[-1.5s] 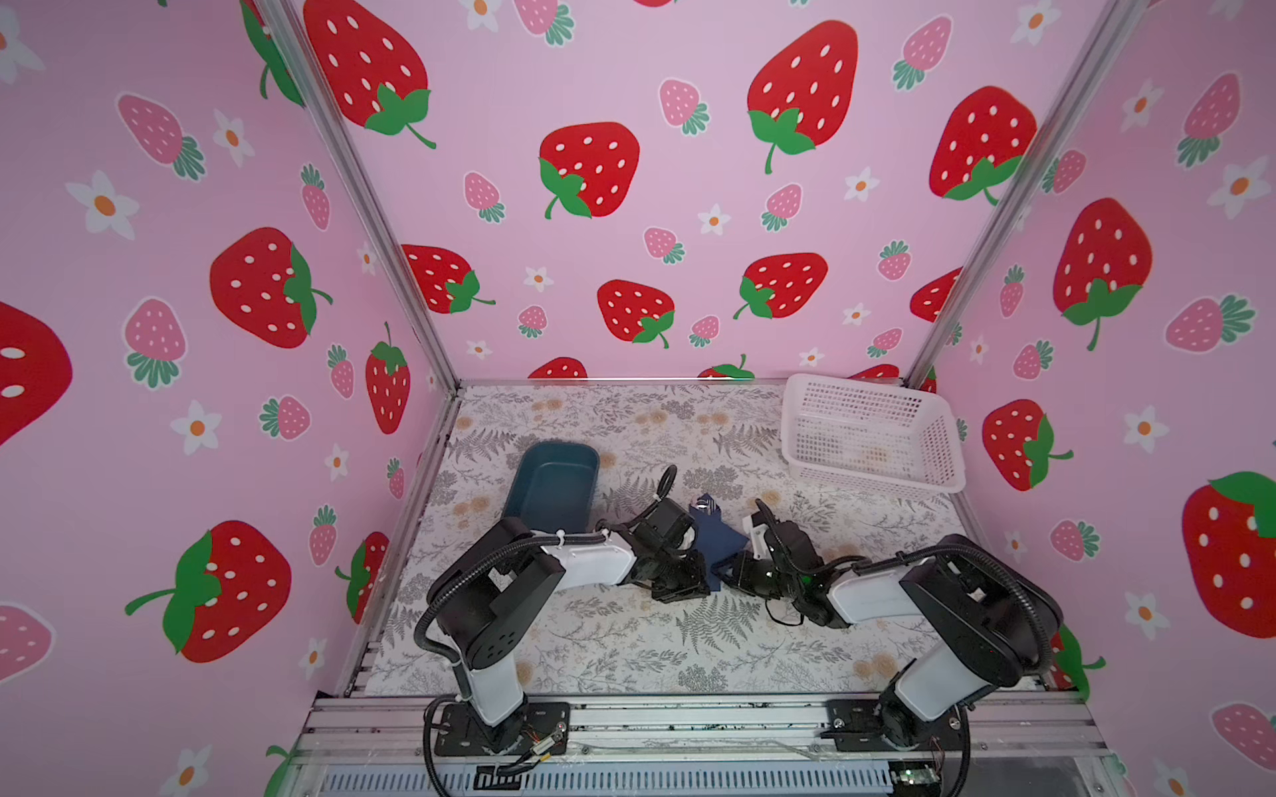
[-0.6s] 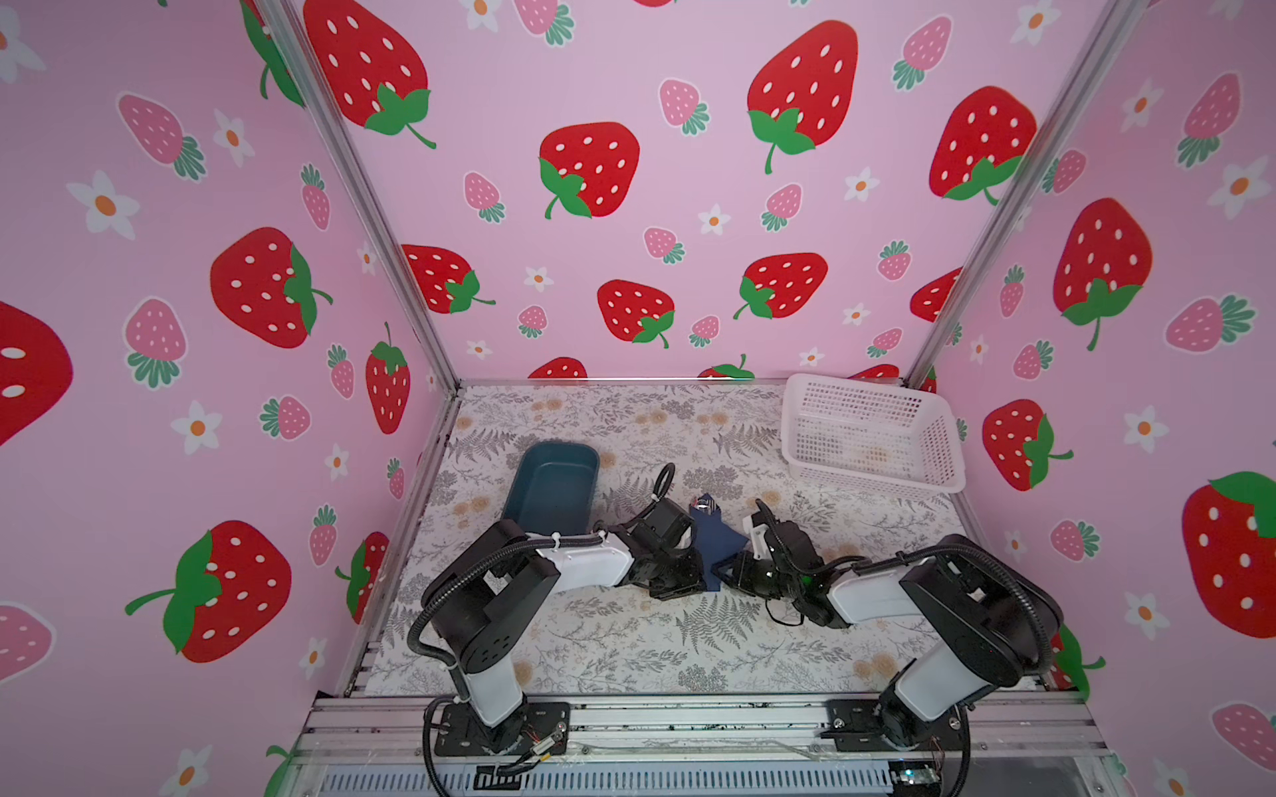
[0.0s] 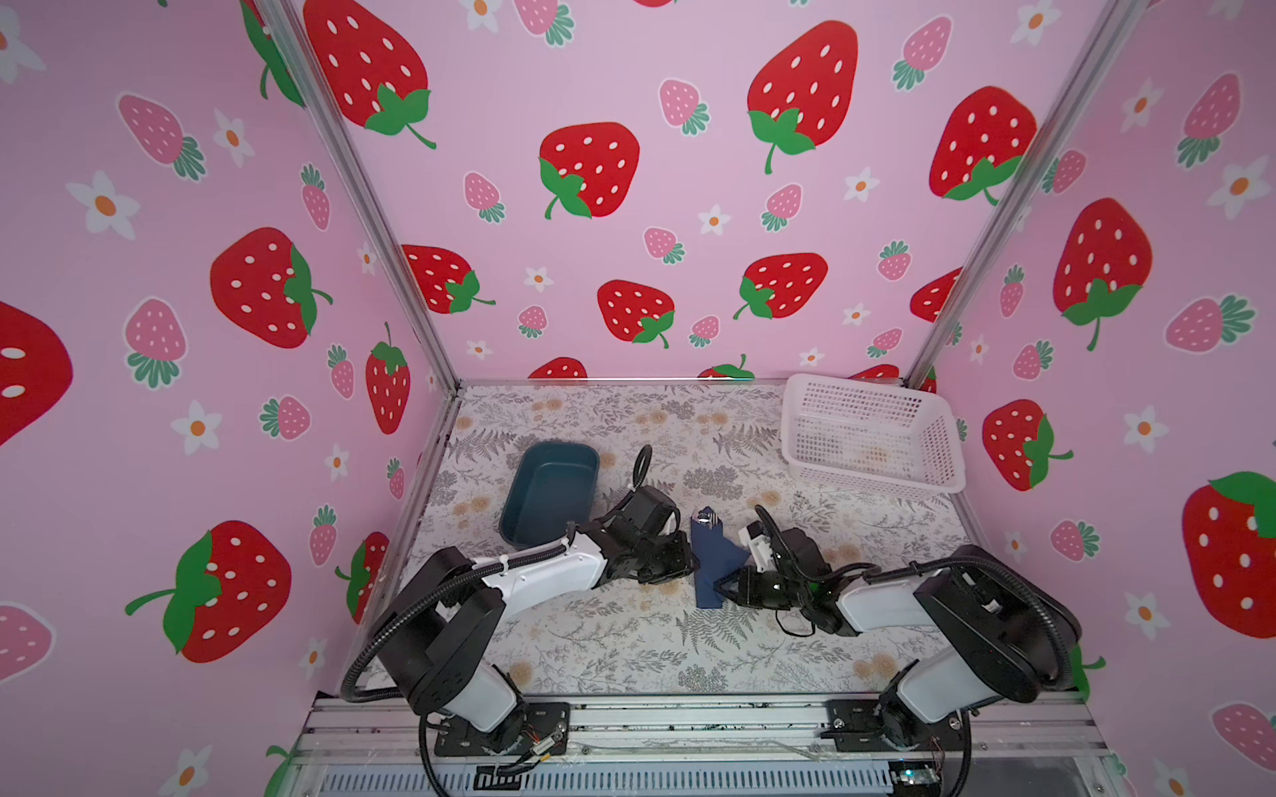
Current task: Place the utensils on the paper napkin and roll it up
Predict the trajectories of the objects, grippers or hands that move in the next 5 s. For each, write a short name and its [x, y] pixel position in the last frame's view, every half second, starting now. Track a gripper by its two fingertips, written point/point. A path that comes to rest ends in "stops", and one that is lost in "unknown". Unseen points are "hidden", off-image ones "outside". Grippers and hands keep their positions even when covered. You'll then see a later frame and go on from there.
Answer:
robot's left gripper: [692, 567]/[699, 564] [715, 559]/[718, 558] [716, 564]/[718, 563] [719, 561]/[721, 560] [717, 551]/[720, 550] [711, 568]/[712, 567] stops
robot's right gripper: [715, 588]/[718, 589] [722, 593]/[726, 594] [720, 583]/[731, 588] [726, 567]/[732, 571] [732, 567]/[734, 569] [733, 567]/[735, 569] [728, 565]/[734, 570] [716, 559]/[725, 565] [721, 563]/[724, 565] [719, 560]/[725, 564] [712, 556]/[721, 561]

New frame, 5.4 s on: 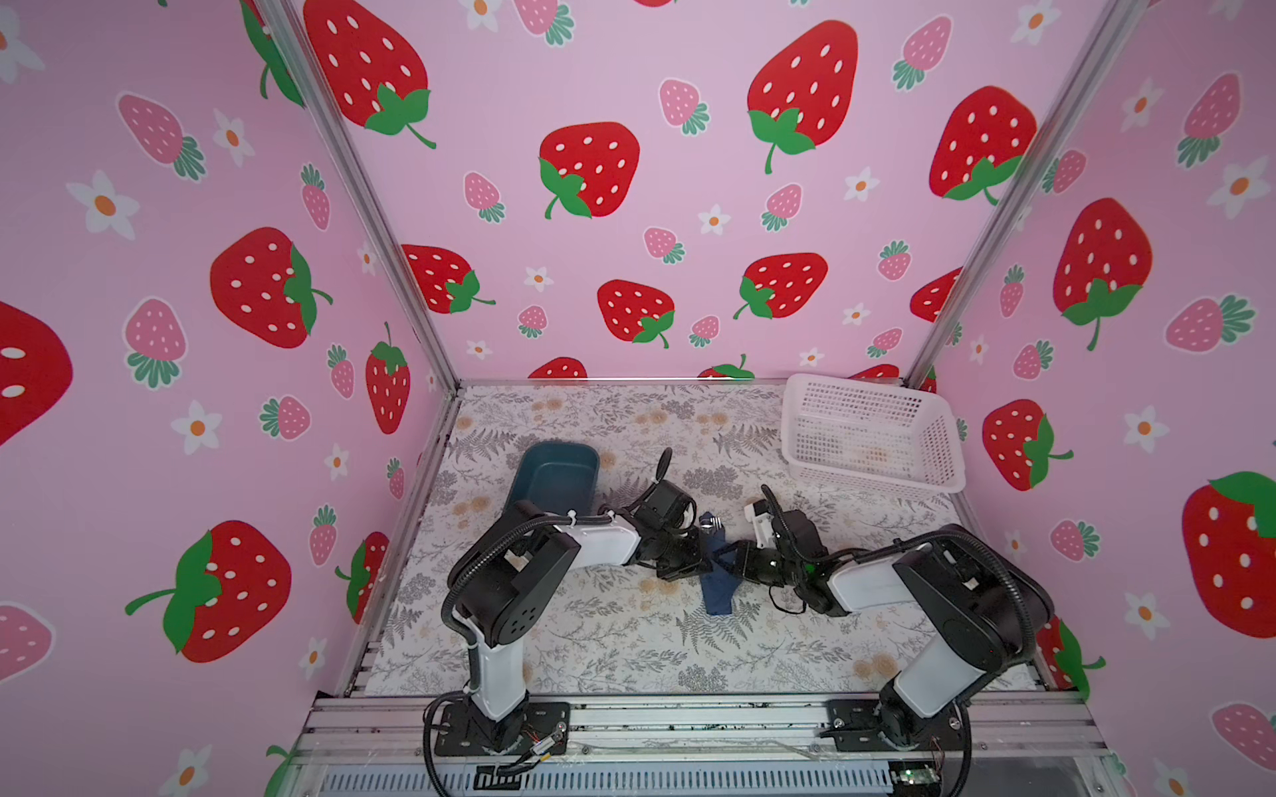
blue paper napkin: [718, 566] [718, 565] [721, 560] [720, 550] [707, 514] [697, 489] [692, 475] [691, 466] stops
metal fork: [716, 564] [716, 563] [720, 558] [720, 548] [705, 512] [695, 487] [690, 475] [689, 466] stops
metal spoon: [714, 564] [714, 561] [718, 557] [718, 548] [703, 512] [693, 487] [688, 473] [687, 464] stops
robot's left gripper: [711, 569]/[712, 569] [709, 564]/[711, 563] [684, 557]/[687, 555] [675, 551]/[686, 546] [651, 520]/[670, 512] [659, 503]/[671, 495] [668, 479]/[673, 469] [684, 460]/[684, 452] [692, 456]/[692, 452] stops
robot's right gripper: [714, 557]/[720, 560] [716, 558]/[718, 559] [718, 552]/[719, 552] [720, 545]/[721, 545] [702, 504]/[702, 504] [693, 485]/[693, 485] [690, 467]/[690, 467] [688, 459]/[689, 458] [691, 454]/[691, 453] stops

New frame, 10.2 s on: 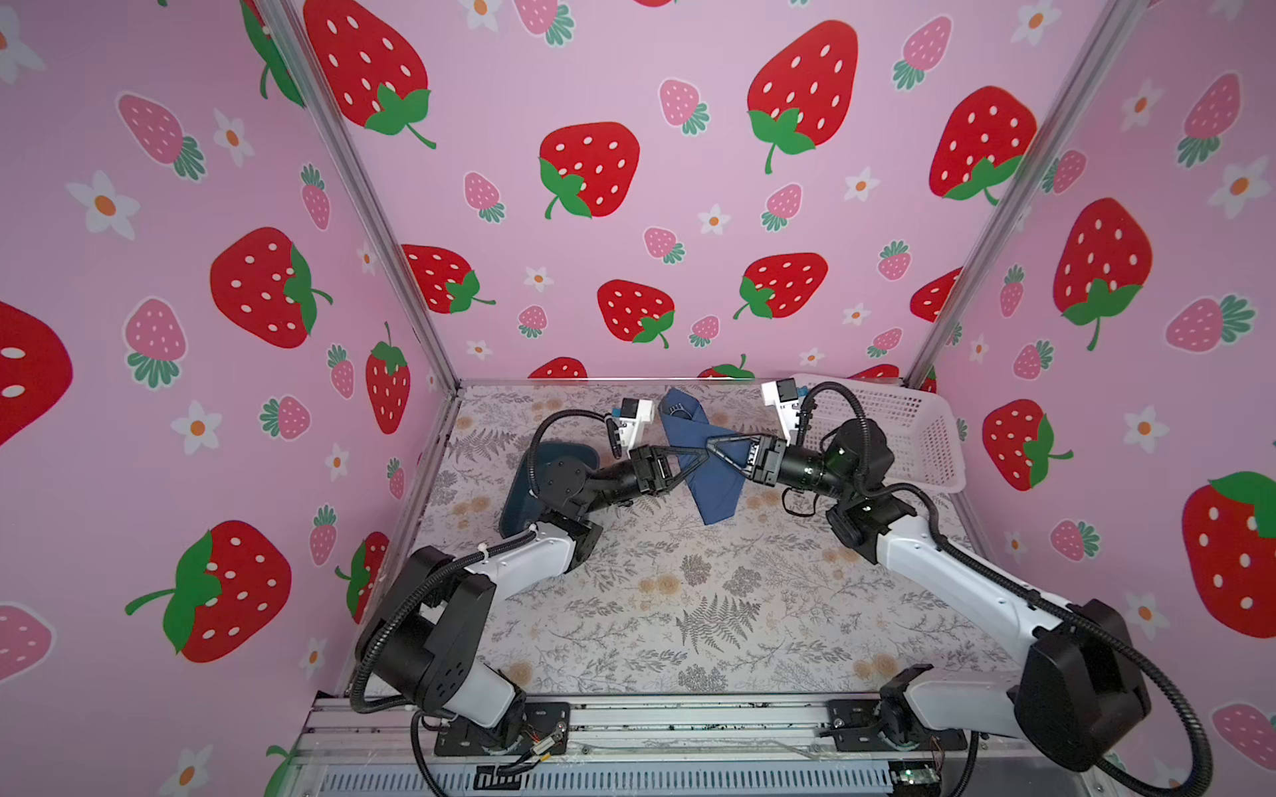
metal fork: [700, 458] [700, 456] [700, 456] [700, 454] [698, 456] [698, 456] [694, 456] [690, 456] [686, 454] stops
robot's left gripper: [706, 454]/[706, 454] [705, 454]/[705, 453] [706, 454]/[705, 454] [706, 457]/[705, 455] [707, 452]/[706, 451] [707, 452]/[707, 451] [704, 451]/[704, 451] [699, 449]/[699, 450] [695, 448]/[695, 448] stops
robot's right gripper: [707, 443]/[708, 444] [707, 462]/[709, 463] [707, 472]/[707, 472] [707, 468]/[707, 468] [706, 470]/[706, 470] [706, 471]/[706, 471] [736, 450]/[744, 451] [753, 439]/[762, 433] [734, 449]/[755, 430] [743, 448]/[764, 426] [724, 457]/[737, 442]

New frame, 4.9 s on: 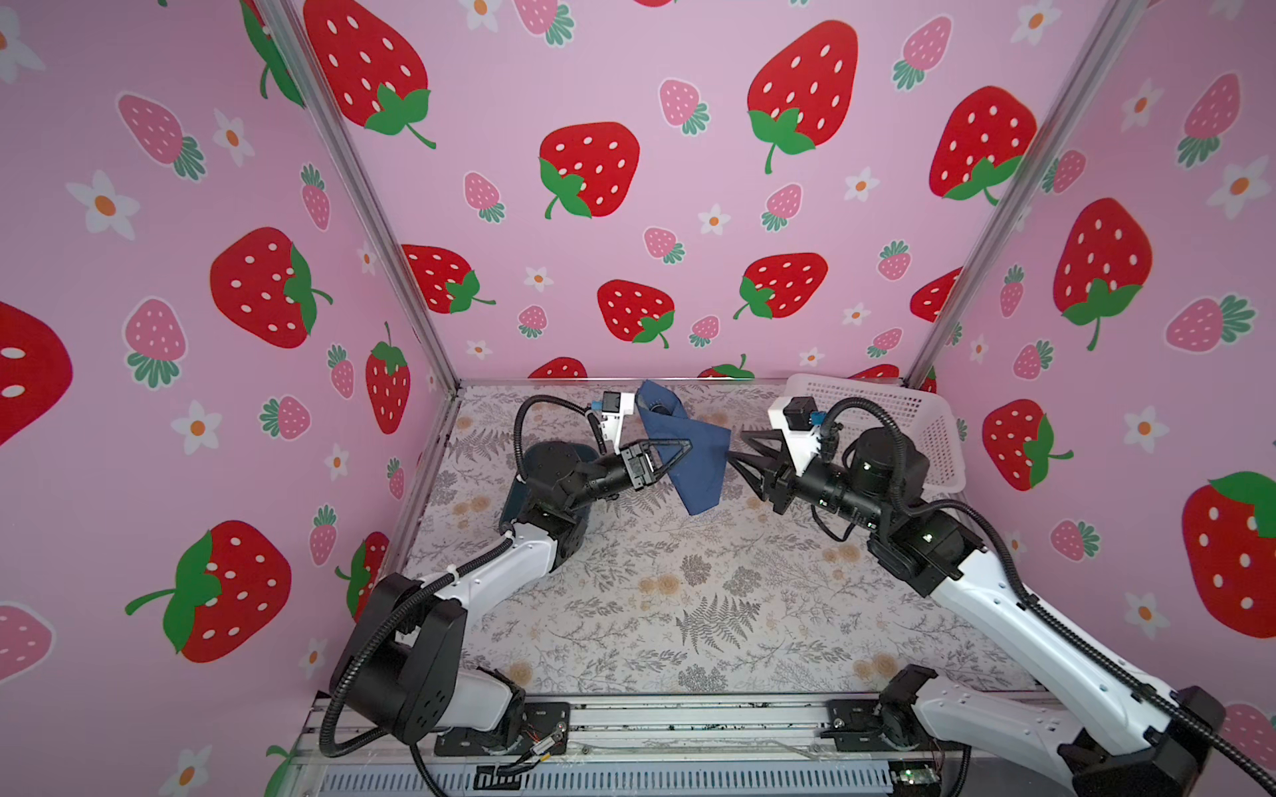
robot's right gripper: [726, 454]/[740, 438] [706, 461]/[717, 447] [699, 457]/[708, 444] [693, 461]/[702, 449] [685, 471]/[692, 460] [684, 475]/[691, 461] [685, 480]/[690, 466] [682, 481]/[684, 471] stops

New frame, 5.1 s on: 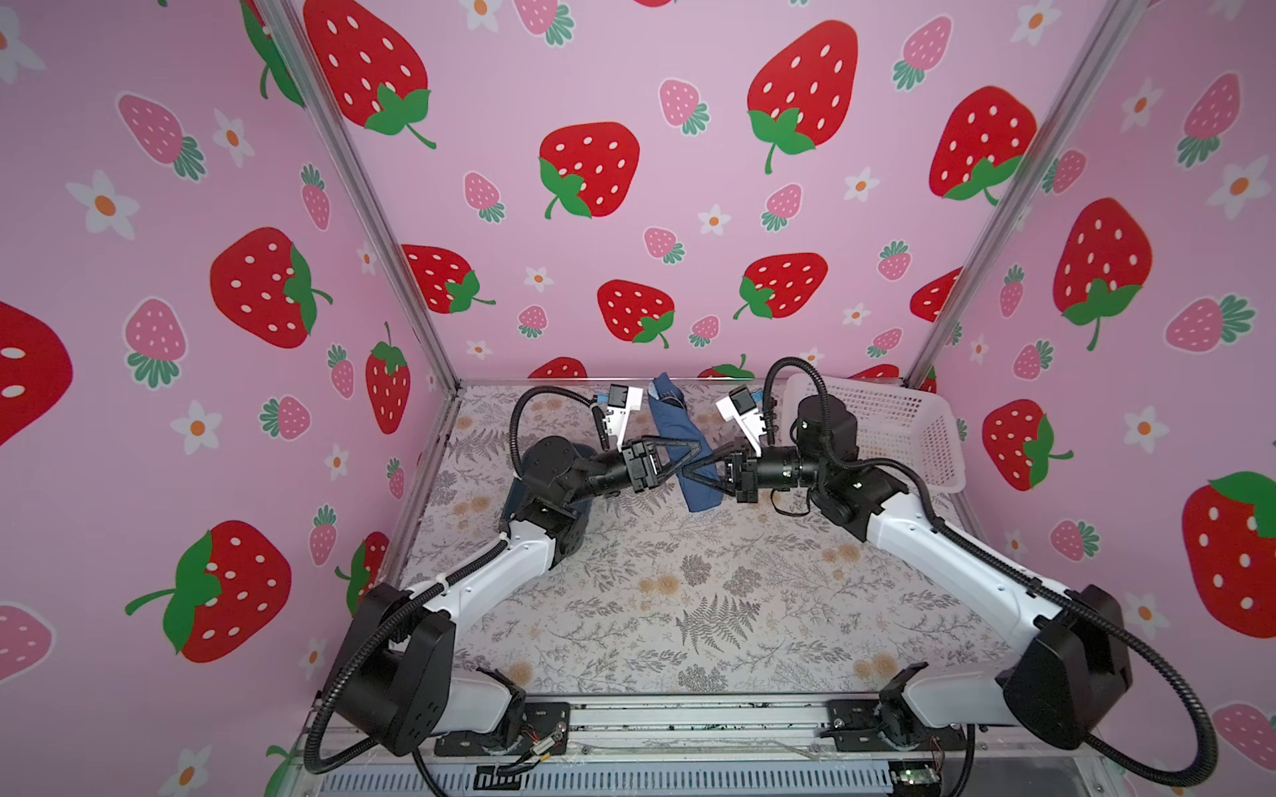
robot's right gripper: [682, 473]/[683, 472] [683, 473]/[683, 472] [687, 475]/[687, 473] [687, 474]/[687, 472] [687, 472]/[687, 471] [688, 473]/[688, 471] [689, 473]/[689, 471] [688, 471]/[689, 470] [689, 473]/[689, 470] [714, 463]/[716, 455] [814, 429]/[822, 433]

